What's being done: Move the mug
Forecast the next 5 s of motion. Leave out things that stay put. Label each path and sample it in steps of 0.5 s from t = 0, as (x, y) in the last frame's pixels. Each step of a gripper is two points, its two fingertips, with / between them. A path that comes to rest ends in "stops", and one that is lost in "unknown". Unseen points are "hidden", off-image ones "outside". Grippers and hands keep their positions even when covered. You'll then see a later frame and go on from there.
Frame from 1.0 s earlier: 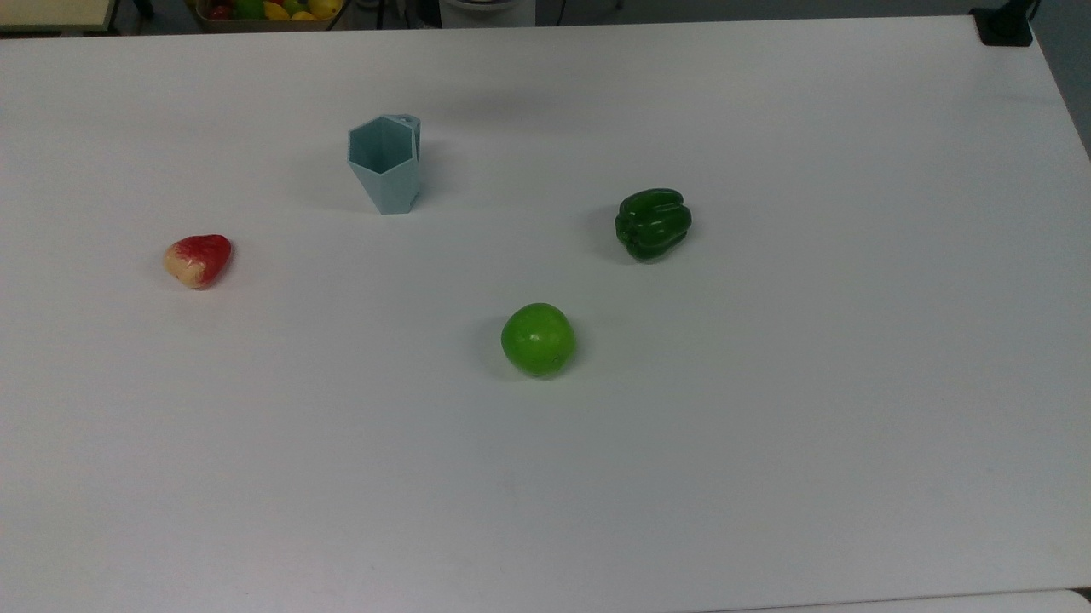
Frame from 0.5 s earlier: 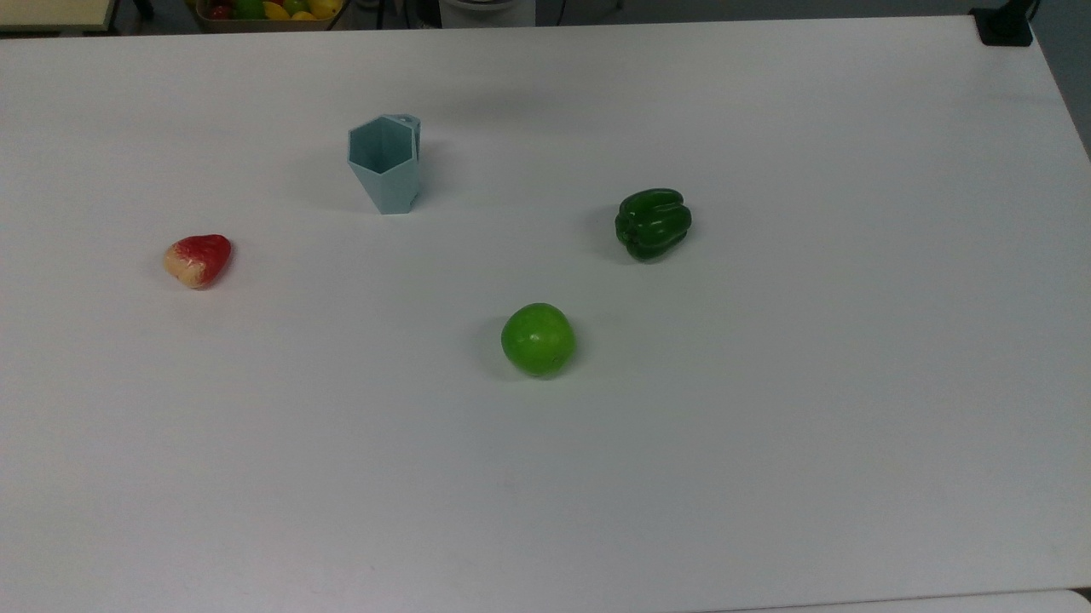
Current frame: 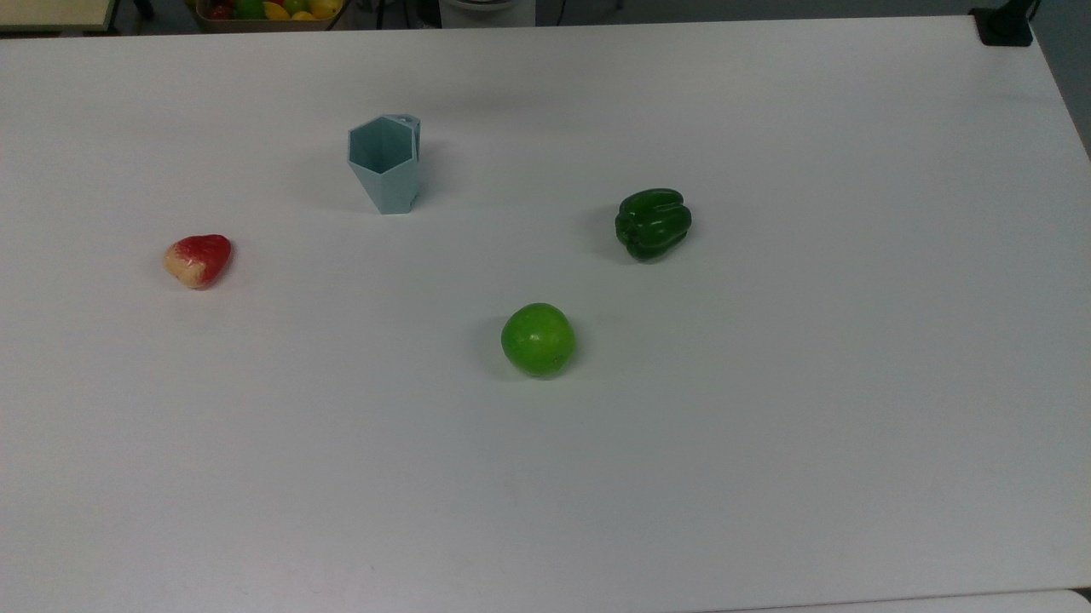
gripper: outside/(367, 10) outside/(370, 11) outside/(385, 19) (330, 12)/(406, 32) (337, 40)/(407, 60) (353, 61)/(418, 85) (366, 80)/(426, 105) (379, 113)/(434, 138) (384, 116)/(436, 139) (394, 123)/(431, 139) (400, 133)/(423, 142)

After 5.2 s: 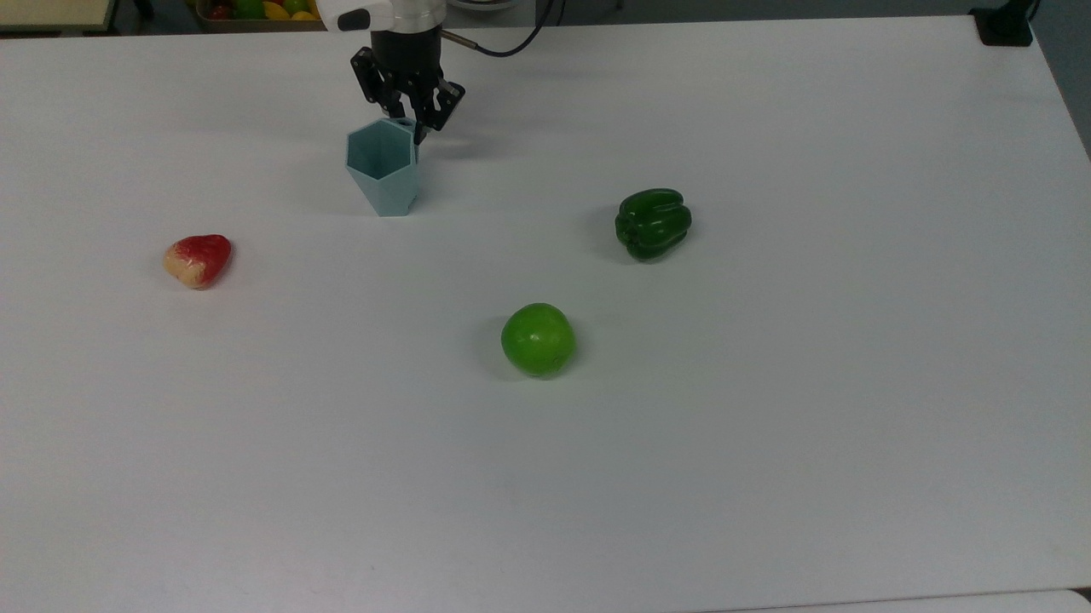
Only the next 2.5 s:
light blue hexagonal mug: (385, 163) (382, 163) (359, 162) (314, 270) (323, 306) (325, 310)
gripper: (402, 134)/(420, 142) (400, 133)/(418, 141) (380, 132)/(400, 140) (339, 232)/(359, 242) (347, 274)/(367, 284) (326, 258)/(384, 288)

